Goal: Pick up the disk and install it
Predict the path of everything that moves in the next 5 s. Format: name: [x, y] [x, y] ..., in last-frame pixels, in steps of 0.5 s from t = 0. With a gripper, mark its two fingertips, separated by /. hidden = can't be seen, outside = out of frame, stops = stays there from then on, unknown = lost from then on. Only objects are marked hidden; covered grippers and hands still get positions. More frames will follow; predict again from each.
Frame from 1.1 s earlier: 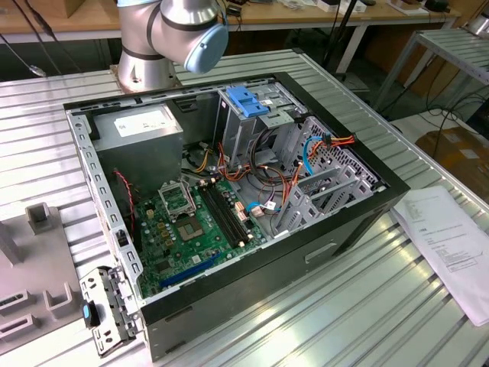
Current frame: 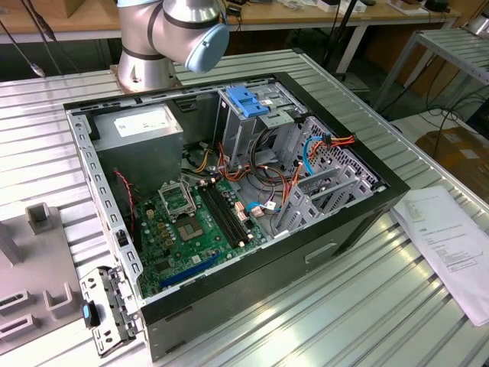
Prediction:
hard disk in blue caddy: hidden hidden hidden hidden [4, 90] [8, 83] [11, 76] [16, 70] [27, 69] [44, 68] [65, 66]
gripper: outside outside outside outside outside outside outside outside outside outside [29, 39]/[34, 53]

